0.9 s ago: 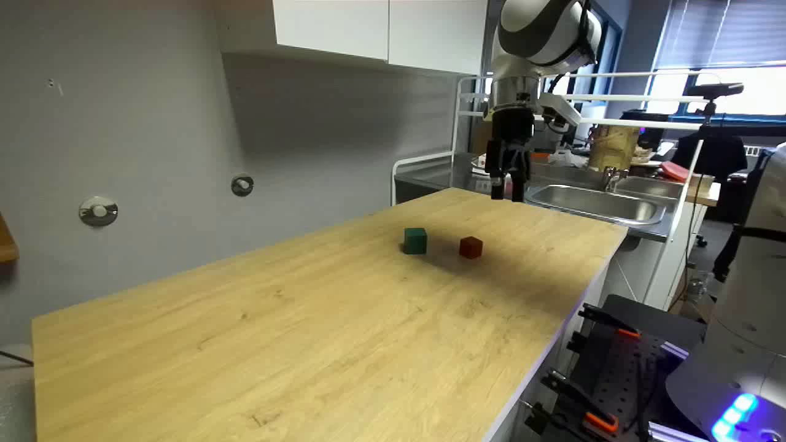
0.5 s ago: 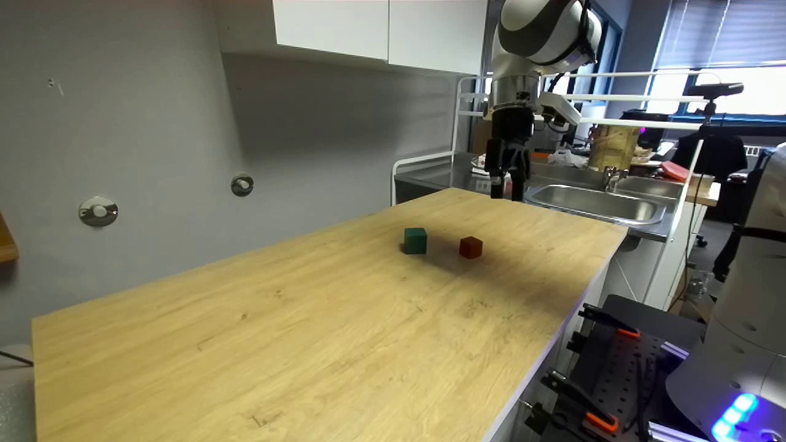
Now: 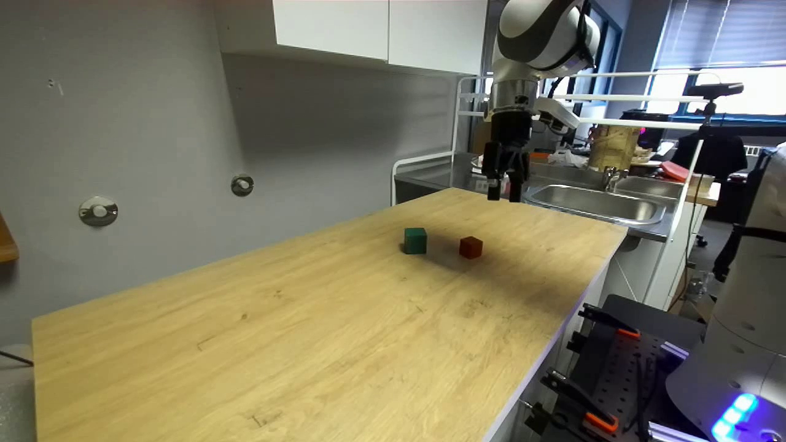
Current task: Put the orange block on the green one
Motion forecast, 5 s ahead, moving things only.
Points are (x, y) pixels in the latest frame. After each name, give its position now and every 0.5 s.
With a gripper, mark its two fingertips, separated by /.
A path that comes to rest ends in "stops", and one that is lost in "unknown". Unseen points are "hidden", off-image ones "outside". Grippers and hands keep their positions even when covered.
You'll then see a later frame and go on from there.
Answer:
orange block: (470, 247) (470, 247) (470, 247) (470, 247) (470, 246) (473, 245) (480, 244) (478, 244) (459, 239) (438, 229) (423, 222)
gripper: (514, 201)/(494, 198) (496, 209)/(473, 207) (488, 222)/(463, 222) (488, 238)/(464, 239) (486, 239)/(462, 240) (485, 242)/(460, 243) (487, 249)/(467, 252) (484, 251)/(472, 252) (468, 245)/(456, 247) (441, 233)/(430, 236) (429, 224)/(418, 227)

